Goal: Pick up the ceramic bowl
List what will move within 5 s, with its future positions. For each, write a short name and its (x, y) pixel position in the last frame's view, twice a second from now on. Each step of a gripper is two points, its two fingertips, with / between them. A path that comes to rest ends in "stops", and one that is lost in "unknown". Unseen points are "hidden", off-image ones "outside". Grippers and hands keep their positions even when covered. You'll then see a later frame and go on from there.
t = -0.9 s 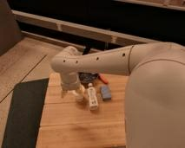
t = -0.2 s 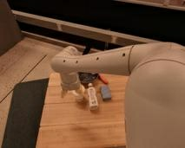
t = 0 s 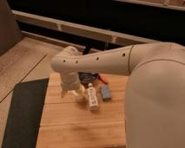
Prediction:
robot's right gripper: (65, 98)/(83, 96) (65, 98)/(83, 96) (65, 98)/(83, 96) (66, 96)/(83, 95) (79, 75)/(95, 75) (85, 67)/(102, 67) (85, 66)/(101, 65) (89, 63)/(103, 60) (91, 66)/(105, 63) (92, 66)/(105, 64) (91, 68)/(103, 63)

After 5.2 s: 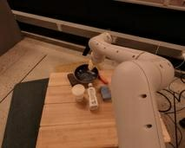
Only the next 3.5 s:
robot's right gripper: (90, 71)/(102, 65) (90, 74)/(102, 69) (89, 80)/(100, 75) (89, 81)/(101, 76) (91, 81)/(102, 77) (92, 79)/(97, 77) (95, 76)/(96, 76) (93, 67)/(94, 67)

